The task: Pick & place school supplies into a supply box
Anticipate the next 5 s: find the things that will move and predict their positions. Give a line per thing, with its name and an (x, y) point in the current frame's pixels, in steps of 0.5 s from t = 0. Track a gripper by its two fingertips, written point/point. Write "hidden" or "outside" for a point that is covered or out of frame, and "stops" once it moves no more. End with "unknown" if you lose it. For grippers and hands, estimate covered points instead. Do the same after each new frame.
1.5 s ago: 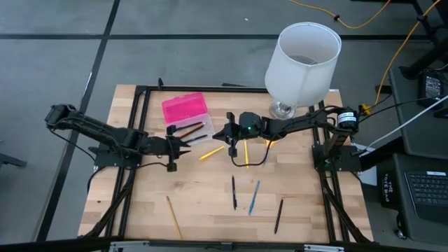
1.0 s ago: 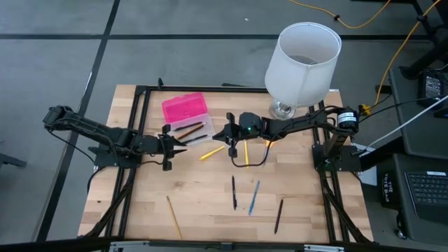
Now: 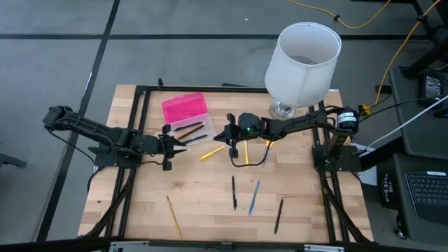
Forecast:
robot's right gripper: (214, 139)/(214, 138) (216, 142)/(216, 142) (227, 158)/(227, 158) (244, 151)/(244, 150) (261, 141)/(261, 141) (269, 140)/(269, 139) (270, 135)/(270, 134) (274, 135)/(274, 134) (274, 137)/(272, 135) (277, 138)/(274, 132) (277, 136)/(272, 131)

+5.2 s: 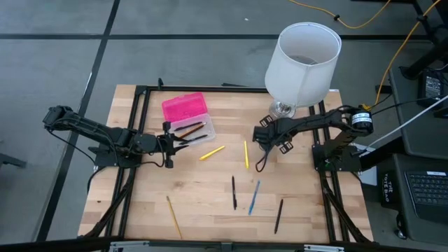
yellow-handled scissors: (268, 147) (268, 147) (268, 147) (268, 147) (267, 146) (265, 144) (265, 143) (263, 140) (252, 134) (233, 133) (221, 143)
robot's left gripper: (188, 141)/(188, 145) (188, 141)/(188, 145) (188, 141)/(188, 145) (188, 141)/(188, 144) (188, 141)/(188, 144) (188, 141)/(188, 144) (188, 140)/(188, 144) (188, 139)/(188, 143) (188, 138)/(188, 142) (191, 142)/(191, 145) (198, 140)/(198, 144)
robot's right gripper: (277, 137)/(272, 131) (276, 136)/(271, 131) (277, 137)/(273, 132) (276, 140)/(271, 135) (276, 140)/(274, 138) (278, 138)/(278, 137) (279, 134)/(279, 134) (281, 134)/(281, 133) (264, 133)/(265, 132) (235, 136)/(235, 136) (220, 143)/(220, 142)

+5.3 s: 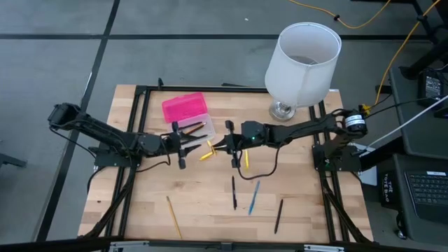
yellow-handled scissors: (213, 148) (211, 147) (211, 148) (210, 145) (209, 144) (203, 140) (193, 138) (190, 135) stops
robot's left gripper: (200, 138)/(201, 144) (200, 136)/(202, 145) (205, 134)/(207, 142) (206, 134)/(207, 137) (206, 134)/(206, 135) (200, 132)/(200, 133) (185, 134)/(186, 135) (177, 132)/(177, 132) (174, 135)/(174, 135) stops
robot's right gripper: (213, 149)/(212, 148) (210, 147)/(210, 147) (210, 150)/(210, 149) (210, 147)/(210, 146) (210, 150)/(209, 146) (214, 147)/(213, 138) (213, 145)/(213, 144) (209, 148)/(209, 148) stops

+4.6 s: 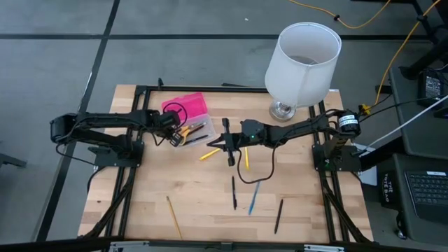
robot's left gripper: (172, 133)/(172, 133) (172, 133)/(172, 133) (171, 132)/(173, 133) (171, 132)/(173, 133) (180, 126)/(180, 126) (182, 139)/(182, 139) (182, 157)/(182, 157) (188, 175)/(188, 175) (193, 187)/(193, 187) (187, 194)/(187, 194) (181, 197)/(180, 200)
robot's right gripper: (207, 145)/(207, 145) (207, 145)/(207, 145) (207, 145)/(207, 145) (207, 145)/(207, 145) (207, 146)/(207, 145) (208, 146)/(208, 145) (208, 150)/(208, 149) (209, 151)/(208, 150) (209, 152)/(209, 151) stops

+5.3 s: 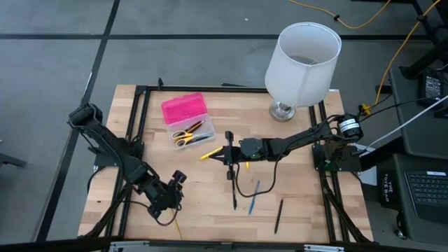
tan wooden pencil: (174, 218) (174, 218) hidden hidden hidden hidden hidden (176, 201) (180, 177) (184, 163) (188, 151)
robot's left gripper: (183, 197)/(178, 203) (180, 204)/(173, 211) (179, 210)/(172, 216) (176, 211)/(170, 216) (173, 213)/(170, 215) (172, 214)/(172, 214) (170, 210)/(169, 210) (177, 201)/(176, 201) (184, 175)/(184, 175) (188, 162)/(188, 162) (192, 152)/(192, 153)
robot's right gripper: (209, 157)/(209, 157) (210, 160)/(210, 159) (209, 165)/(209, 164) (209, 163)/(209, 162) (208, 162)/(208, 161) (208, 161)/(208, 161) (207, 161)/(207, 160) (208, 168)/(208, 168) (210, 176)/(210, 175) (210, 164)/(210, 164) (211, 162)/(211, 161)

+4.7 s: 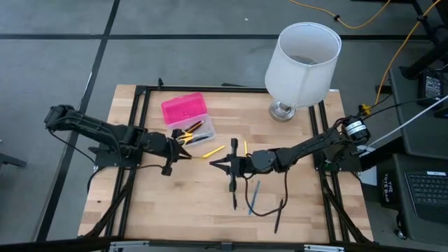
tan wooden pencil: (186, 157) (189, 148) (192, 140) (192, 137) stops
robot's left gripper: (191, 157)/(191, 157) (192, 149)/(192, 149) (193, 144)/(193, 144) (192, 136)/(192, 136) (187, 131)/(187, 131) (187, 124)/(187, 124) (187, 124)/(188, 124) (187, 125)/(187, 126) (186, 124)/(187, 127) (196, 119)/(197, 122) (196, 130)/(196, 130)
robot's right gripper: (210, 164)/(210, 163) (217, 160)/(217, 160) (238, 156)/(238, 155) (243, 153)/(243, 153) (243, 151)/(243, 150) (243, 149)/(243, 148) (243, 149)/(243, 148) (243, 149)/(243, 148) (243, 149)/(243, 148) (243, 152)/(244, 151) (245, 156)/(245, 155)

